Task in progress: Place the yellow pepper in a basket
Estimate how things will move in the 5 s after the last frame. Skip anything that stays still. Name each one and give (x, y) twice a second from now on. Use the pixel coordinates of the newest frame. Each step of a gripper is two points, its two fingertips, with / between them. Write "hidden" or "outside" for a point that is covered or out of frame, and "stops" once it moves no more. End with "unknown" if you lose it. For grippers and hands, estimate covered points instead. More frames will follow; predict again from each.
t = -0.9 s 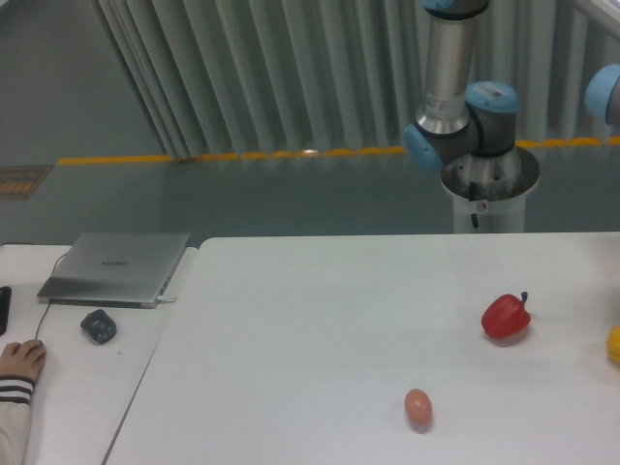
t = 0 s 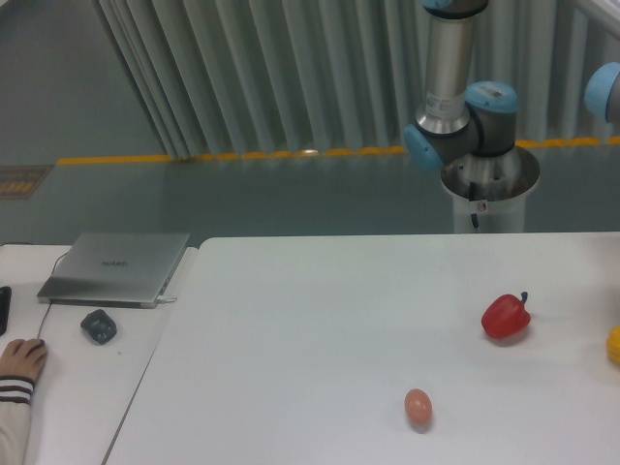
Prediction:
gripper: outside outside outside outside/(615, 276) outside outside outside outside outside outside outside

